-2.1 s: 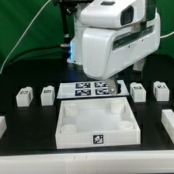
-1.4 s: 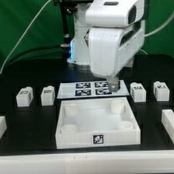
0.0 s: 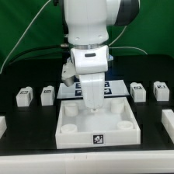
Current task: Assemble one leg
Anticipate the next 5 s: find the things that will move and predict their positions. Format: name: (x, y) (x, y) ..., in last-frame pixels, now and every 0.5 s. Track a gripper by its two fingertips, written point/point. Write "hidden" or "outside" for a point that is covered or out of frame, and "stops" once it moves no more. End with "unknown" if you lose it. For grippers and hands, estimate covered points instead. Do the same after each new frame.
white square tabletop: (97, 123) (98, 125) (101, 127) (122, 131) (132, 133) stops
robot gripper: (94, 115)/(93, 103) (94, 111)/(94, 107) (97, 111)/(96, 107) (116, 115)/(115, 112) (125, 119)/(124, 113) (124, 121)/(123, 112) (124, 124)/(121, 109) (125, 118)/(125, 103) (130, 91)/(146, 79) (148, 85)/(172, 80) (151, 82)/(172, 79)

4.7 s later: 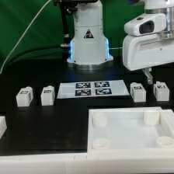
white threaded table leg: (161, 91) (161, 91) (161, 91) (161, 91) (161, 91) (161, 91) (162, 89) (166, 69) (167, 55) (161, 52) (156, 49)
robot gripper: (152, 84)/(172, 81) (151, 81)/(172, 78) (151, 85)/(172, 83) (150, 89)/(172, 88) (149, 94)/(172, 92) (154, 94)/(170, 92) (157, 91)/(170, 89) (161, 67)/(172, 65) (160, 49)/(172, 46) (150, 44)/(168, 42) (144, 39)/(165, 37)

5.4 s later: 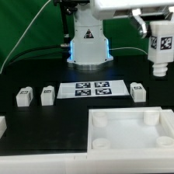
white threaded table leg: (162, 47) (168, 74) (172, 101) (168, 118) (171, 117) (167, 117) (166, 120) (165, 121) (162, 121) stops
robot gripper: (148, 36)/(171, 34) (156, 63)/(172, 60) (164, 89)/(172, 86) (154, 108)/(172, 105) (157, 107)/(172, 104) (154, 106)/(172, 103) (153, 110)/(172, 107) (150, 113)/(172, 109) (145, 114)/(172, 108) (145, 114)/(172, 107) (145, 114)/(172, 106)

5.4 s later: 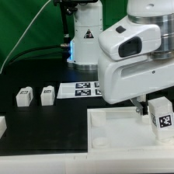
white threaded table leg: (162, 121) (163, 121) (165, 121) (166, 123) (167, 124) stops
robot gripper: (145, 114)/(172, 105) (148, 116)/(172, 108) (154, 113)/(172, 112) (155, 110)/(172, 117) (155, 110)/(170, 120) (151, 113)/(172, 118) (150, 122)/(172, 111) (153, 118)/(172, 117) (157, 115)/(172, 122) (157, 114)/(172, 125) (149, 116)/(172, 121)

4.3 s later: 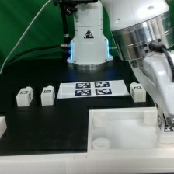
robot gripper: (160, 114)/(171, 125) (151, 114)/(172, 124) (147, 119)/(172, 116) (155, 116)/(172, 120) (160, 115)/(169, 128) (156, 113)/(172, 128) (148, 121)/(172, 116) (150, 120)/(172, 117) (156, 116)/(172, 123) (162, 115)/(171, 127) (152, 115)/(172, 124)

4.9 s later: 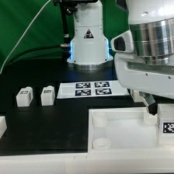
white square tabletop: (133, 134) (133, 134) (133, 134) (133, 134) (133, 134) (132, 134) (132, 134) (133, 134) (133, 134) (133, 133) (130, 129)
white threaded table leg: (168, 127) (168, 127) (168, 127) (167, 126) (167, 127) (167, 127) (167, 127) (167, 127) (167, 127) (168, 128) (163, 127)
robot gripper: (153, 114)/(172, 125) (148, 119)/(172, 120) (151, 120)/(172, 119) (160, 113)/(172, 123) (162, 116)/(172, 128) (163, 117)/(171, 132) (155, 114)/(172, 129) (154, 116)/(172, 125) (157, 115)/(172, 123) (163, 117)/(170, 129) (164, 117)/(164, 129)

